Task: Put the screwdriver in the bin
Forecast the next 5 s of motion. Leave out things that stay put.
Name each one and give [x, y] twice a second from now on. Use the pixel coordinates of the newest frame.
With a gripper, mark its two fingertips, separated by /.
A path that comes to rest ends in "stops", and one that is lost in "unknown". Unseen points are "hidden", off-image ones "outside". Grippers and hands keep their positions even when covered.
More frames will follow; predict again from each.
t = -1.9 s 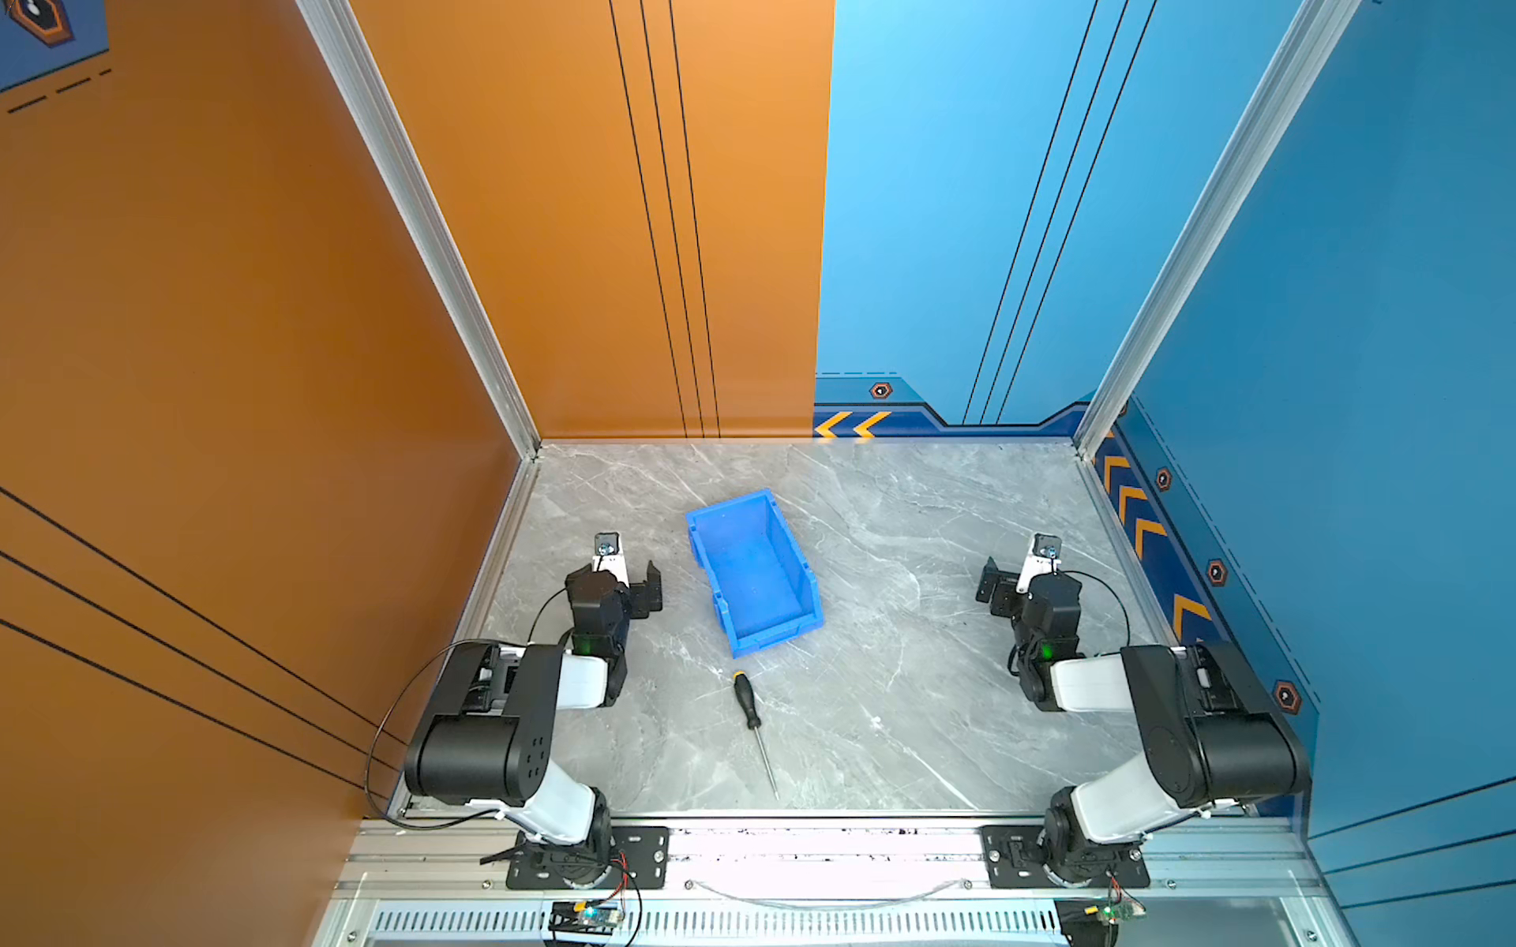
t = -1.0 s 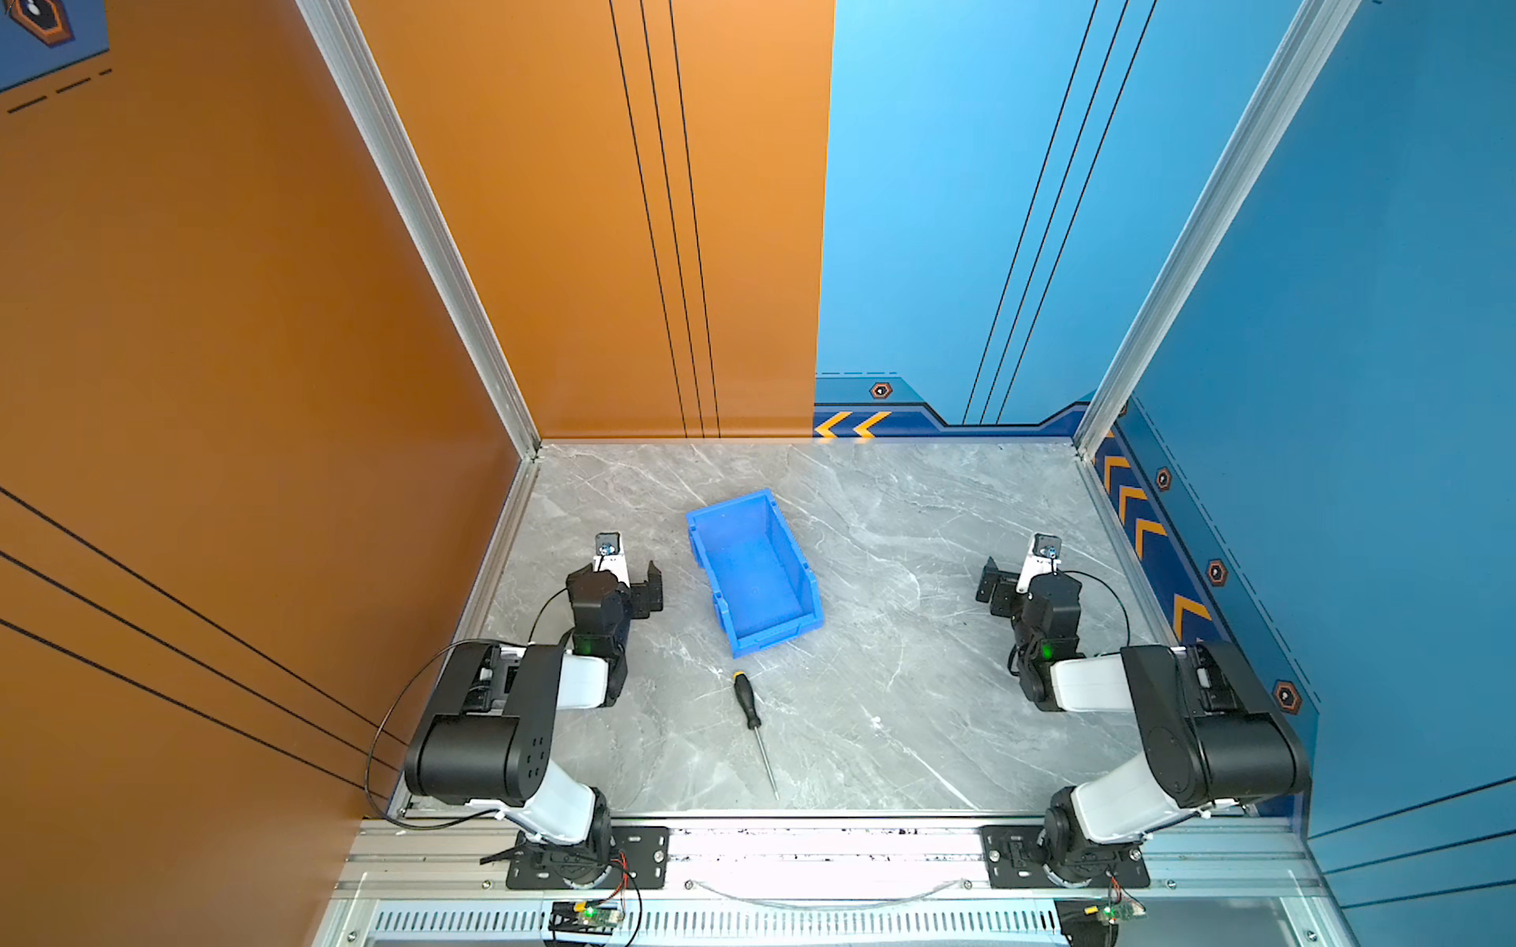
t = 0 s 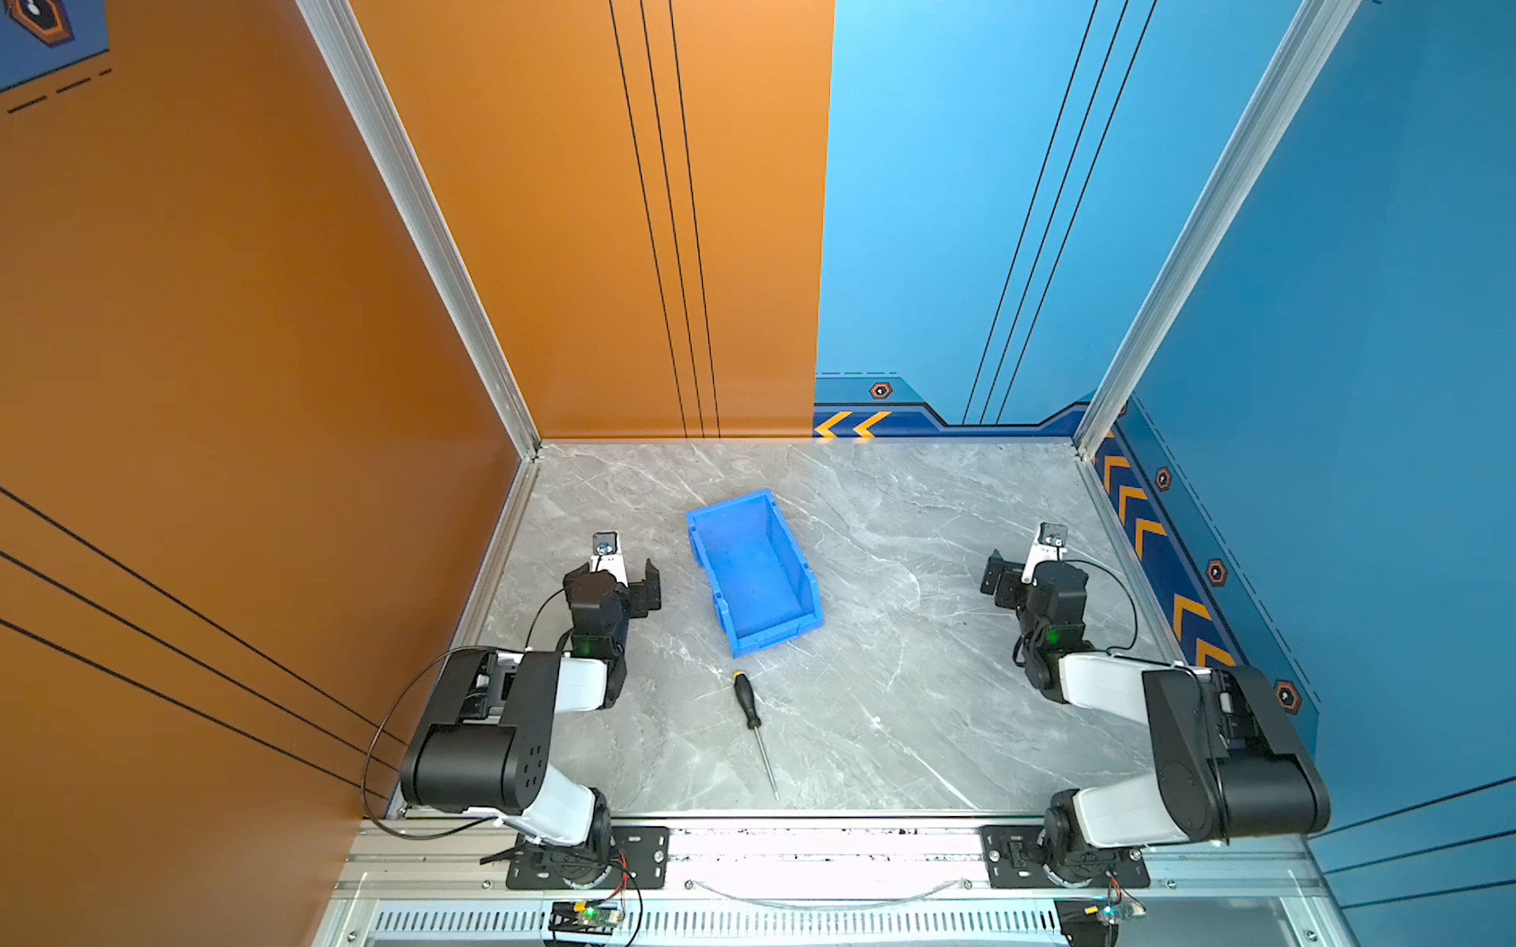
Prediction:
black-handled screwdriver: [753, 722] [753, 722] [753, 722] [753, 722] [753, 722] [753, 722] [753, 722] [747, 733] [748, 736] [763, 691] [753, 590]
robot's left gripper: [593, 566]/[649, 563] [575, 558]/[634, 548] [618, 572]/[680, 562] [691, 637]/[754, 633] [710, 680]/[774, 674] [711, 701]/[766, 693] [723, 710]/[760, 704] [737, 709]/[749, 707] [738, 712]/[752, 711] [754, 664]/[768, 663] [745, 569]/[757, 566]
robot's right gripper: [996, 553]/[1058, 563] [982, 529]/[1048, 536] [918, 563]/[981, 553] [886, 581]/[942, 560] [874, 612]/[924, 583] [875, 644]/[922, 605] [878, 652]/[927, 614] [886, 651]/[937, 615] [900, 652]/[953, 617] [912, 646]/[967, 615] [917, 621]/[975, 596]

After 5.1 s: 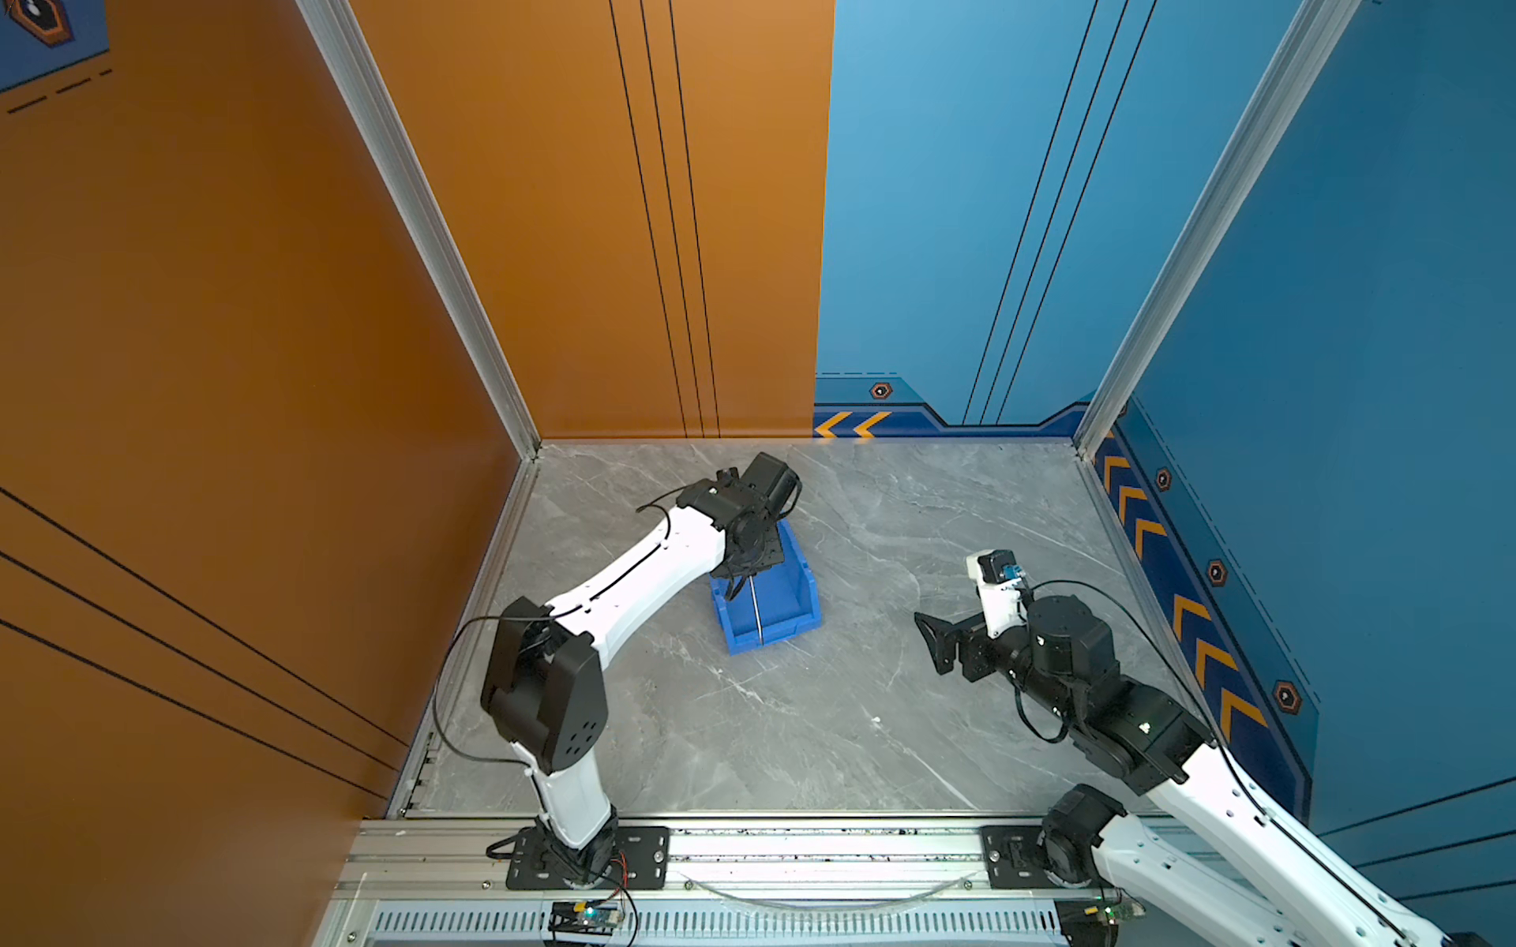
robot's left gripper: [744, 561]/[756, 558] [748, 541]/[759, 538] [750, 552]/[759, 550] [751, 556]/[760, 554] [751, 555]/[761, 553] [749, 555]/[763, 552] [742, 538]/[759, 534] [723, 535]/[746, 530] [665, 548]/[699, 544] [642, 562]/[703, 556] [623, 565]/[681, 555]
robot's right gripper: [917, 616]/[976, 592] [913, 606]/[973, 584] [912, 601]/[972, 580] [915, 599]/[975, 578] [925, 594]/[986, 573] [927, 592]/[989, 572] [933, 592]/[996, 572] [945, 599]/[1009, 581] [970, 579]/[1037, 579] [961, 564]/[1023, 571] [947, 554]/[1007, 553]

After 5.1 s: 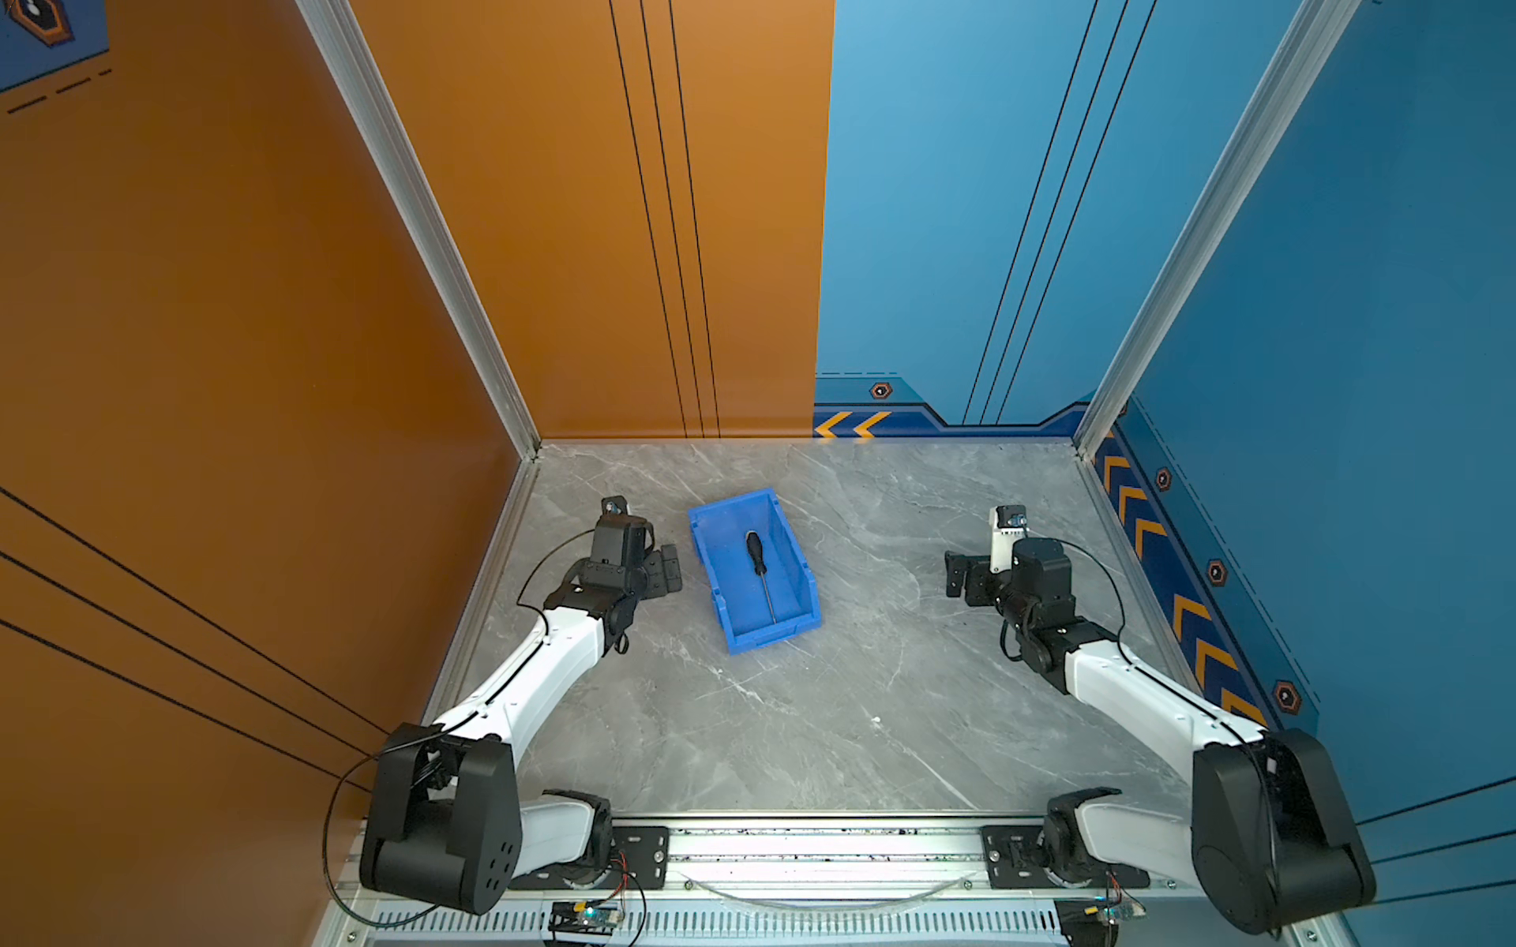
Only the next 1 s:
robot's left gripper: [610, 570]/[668, 559] [573, 585]/[632, 575] [577, 578]/[633, 568]
robot's right gripper: [948, 555]/[1007, 553] [967, 562]/[1026, 564] [981, 561]/[1039, 566]

